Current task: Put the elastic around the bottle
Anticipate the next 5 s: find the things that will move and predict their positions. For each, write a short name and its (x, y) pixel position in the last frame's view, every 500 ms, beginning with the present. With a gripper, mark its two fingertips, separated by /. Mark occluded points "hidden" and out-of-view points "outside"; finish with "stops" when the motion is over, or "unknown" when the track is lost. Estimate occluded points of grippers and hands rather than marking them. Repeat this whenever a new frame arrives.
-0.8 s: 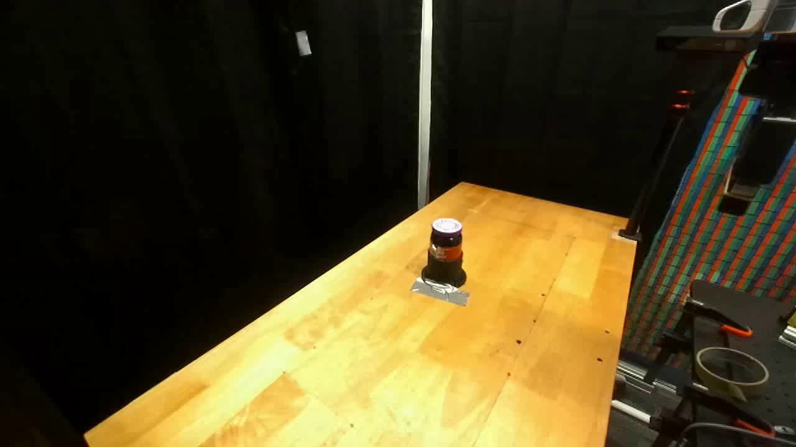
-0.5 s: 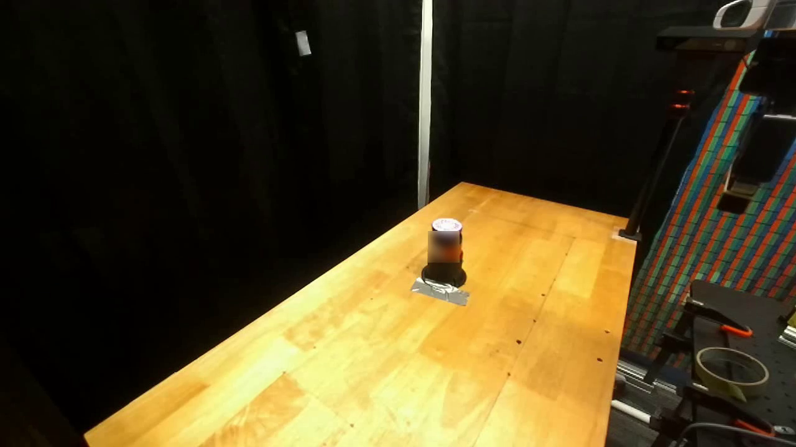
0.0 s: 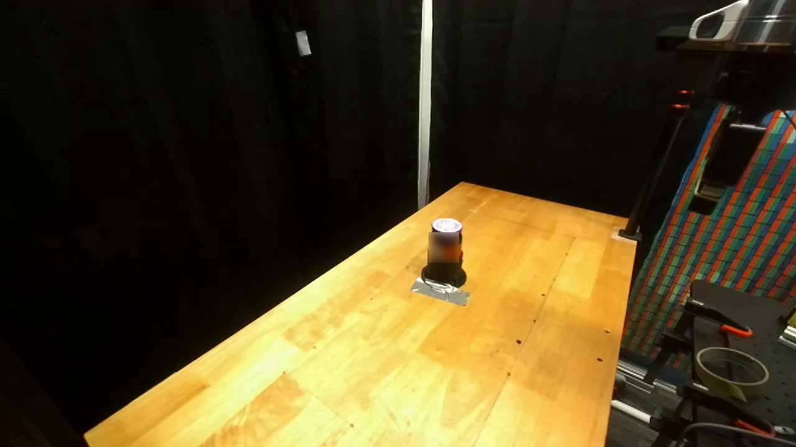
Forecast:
thin pale elastic band: (700, 197) (587, 195) (507, 206) (455, 220) (436, 226) (432, 227) (434, 231) (440, 233) (448, 236) (454, 240) (458, 242)
gripper: (704, 185)/(698, 210) (589, 185)/(580, 205) (503, 197)/(492, 214) (458, 215)/(445, 235) (441, 220)/(426, 239) (439, 215)/(425, 235) (440, 220)/(426, 240) (451, 225)/(438, 247) (459, 228)/(447, 250) (463, 232)/(452, 254) (475, 236)/(465, 259)

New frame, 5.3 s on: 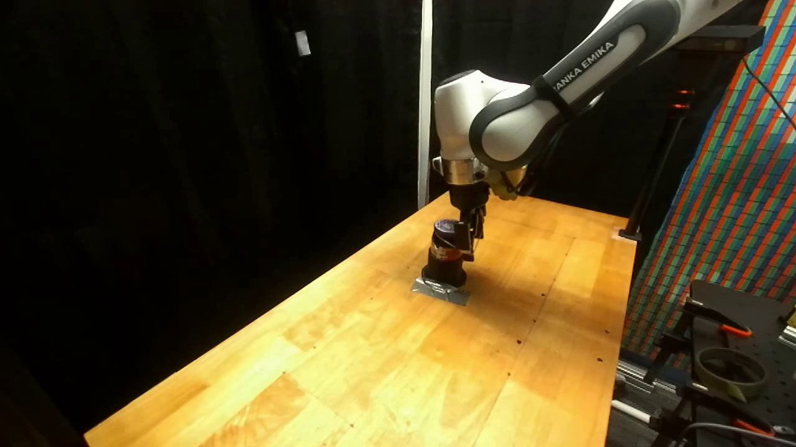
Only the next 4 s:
gripper: (479, 237)/(470, 259) (477, 247)/(473, 256) (483, 248)/(480, 253) (486, 225)/(482, 229) (489, 243)/(485, 247) (494, 242)/(489, 246) (503, 245)/(497, 249) (502, 247)/(497, 252) (530, 238)/(519, 254)

